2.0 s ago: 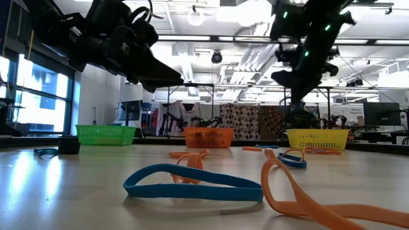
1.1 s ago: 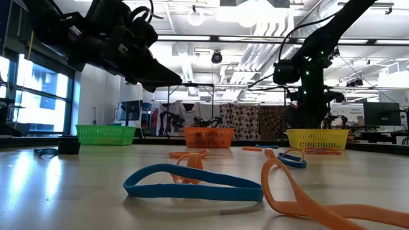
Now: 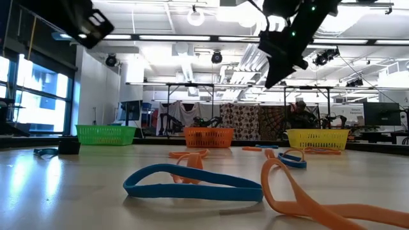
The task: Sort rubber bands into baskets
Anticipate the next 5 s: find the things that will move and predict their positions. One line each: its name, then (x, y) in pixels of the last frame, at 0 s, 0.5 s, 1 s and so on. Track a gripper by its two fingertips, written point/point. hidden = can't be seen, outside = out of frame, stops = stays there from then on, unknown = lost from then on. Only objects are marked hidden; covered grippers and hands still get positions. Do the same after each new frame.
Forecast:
orange rubber band: hidden hidden hidden hidden hidden hidden hidden hidden (100, 90) (105, 103) (110, 116)
robot's left gripper: (77, 34)/(75, 32) (20, 96)/outside outside outside outside outside outside (46, 101)/(46, 101) (128, 74)/(128, 74) (120, 91)/(120, 91) (113, 113)/(113, 113)
robot's right gripper: (267, 88)/(267, 88) (263, 80)/(263, 80) (263, 79)/(263, 79) (265, 81)/(265, 81) (263, 80)/(263, 80) (262, 79)/(262, 79) (262, 79)/(262, 79) (262, 79)/(262, 79) (261, 78)/(261, 78) stops

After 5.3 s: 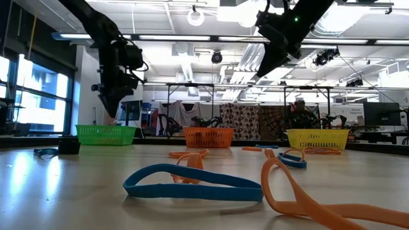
orange rubber band: (252, 149) (252, 149) (252, 149) (252, 149) (252, 149) (252, 149) (234, 126) (212, 98) (198, 77) (194, 76) (190, 83)
robot's left gripper: (113, 116)/(113, 116) (127, 103)/(129, 104) (150, 82)/(153, 81) (158, 63)/(159, 61) (160, 61)/(160, 58) (161, 57)/(161, 54) (162, 71)/(161, 69) (177, 75)/(178, 78) (191, 69)/(192, 74) (192, 81)/(192, 85) (188, 89)/(188, 89)
robot's right gripper: (258, 77)/(258, 77) (256, 79)/(258, 80) (244, 113)/(249, 112) (252, 137)/(257, 136) (256, 143)/(261, 142) (257, 151)/(259, 150) (233, 116)/(233, 116) (212, 86)/(212, 86) (205, 73)/(205, 73) stops

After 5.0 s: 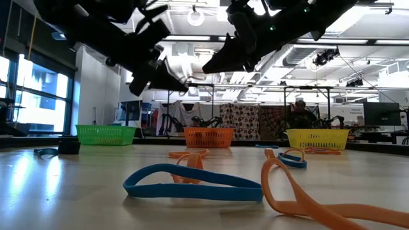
orange rubber band: (190, 83) (156, 99) (121, 116) hidden hidden hidden hidden hidden hidden hidden hidden
blue rubber band: (319, 150) (319, 150) (319, 150) (319, 150) (319, 150) (319, 150) (319, 150) (319, 150) (319, 150) (310, 143) (302, 127)
robot's left gripper: (188, 89)/(188, 89) (151, 98)/(151, 98) (109, 111)/(109, 111) (102, 129)/(102, 129) (102, 133)/(104, 134) (120, 115)/(124, 116) (139, 82)/(143, 81) (147, 66)/(148, 62) (147, 65)/(147, 61) stops
robot's right gripper: (204, 70)/(204, 71) (212, 83)/(217, 84) (215, 85)/(215, 85) (215, 86)/(215, 86) (219, 91)/(219, 91) (219, 91)/(219, 91) (231, 110)/(232, 110) (309, 139)/(312, 135) (308, 152)/(315, 150) (304, 148)/(304, 148) (283, 110)/(283, 110)

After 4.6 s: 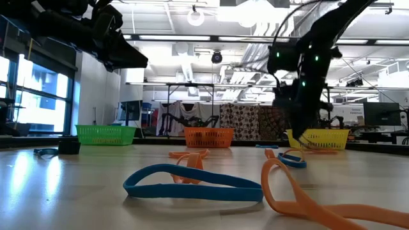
blue rubber band: (307, 141) (301, 124) (312, 118) hidden hidden hidden hidden hidden hidden hidden hidden
robot's left gripper: (147, 65)/(147, 61) (148, 59)/(147, 54) (153, 60)/(151, 55) (159, 65)/(157, 60) (159, 65)/(158, 60) (159, 65)/(158, 60) (159, 65)/(158, 60) (159, 65)/(158, 60) (159, 65)/(158, 60) (160, 62)/(159, 56) (161, 60)/(160, 54)
robot's right gripper: (296, 139)/(296, 139) (284, 108)/(285, 108) (305, 112)/(305, 112) (312, 127)/(313, 126) (293, 114)/(301, 114) (322, 88)/(325, 92) outside outside outside outside outside

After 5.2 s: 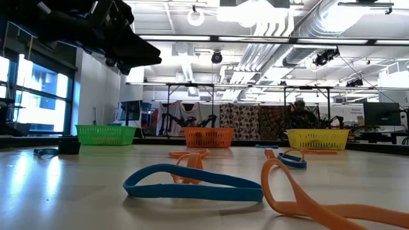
black rubber band: hidden hidden hidden (273, 82) (194, 61) (192, 58) (189, 56) (187, 56) (181, 71) (183, 87) (195, 103)
robot's left gripper: (161, 60)/(160, 54) (161, 60)/(160, 54) (161, 60)/(160, 54) (156, 49)/(152, 42) (159, 50)/(152, 48) (180, 39)/(174, 42) (186, 38)/(179, 42) (182, 39)/(182, 39) (175, 61)/(175, 61) (179, 80)/(179, 80) (194, 92)/(194, 92)
robot's right gripper: outside outside outside (250, 86)/(250, 86) (195, 61)/(195, 61) (194, 54)/(194, 54) (195, 51)/(195, 51) (195, 51)/(195, 52) (203, 53)/(205, 60) (226, 65)/(230, 69) (227, 66)/(230, 70)

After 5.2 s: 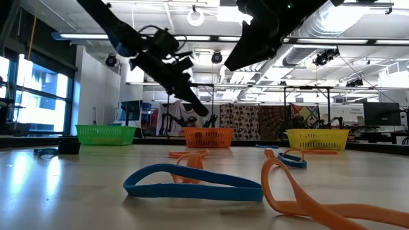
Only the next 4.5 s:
black rubber band: (200, 109) (204, 130) hidden hidden hidden hidden hidden hidden hidden hidden
orange rubber band: (189, 154) (189, 154) (189, 154) (189, 154) (189, 154) (188, 153) (187, 152) (181, 148) (157, 132) (126, 111)
robot's left gripper: (199, 103)/(199, 103) (199, 115)/(200, 115) (199, 115)/(201, 116) (200, 93)/(201, 93) (180, 92)/(178, 91) (174, 130)/(168, 129) (184, 153)/(178, 156) (178, 157)/(175, 159) (166, 131)/(166, 131) (126, 104)/(126, 104)
robot's right gripper: (227, 66)/(230, 69) (226, 66)/(231, 70) (226, 66)/(231, 70) (229, 71)/(234, 75) (224, 83)/(229, 87) (226, 79)/(229, 82) stops

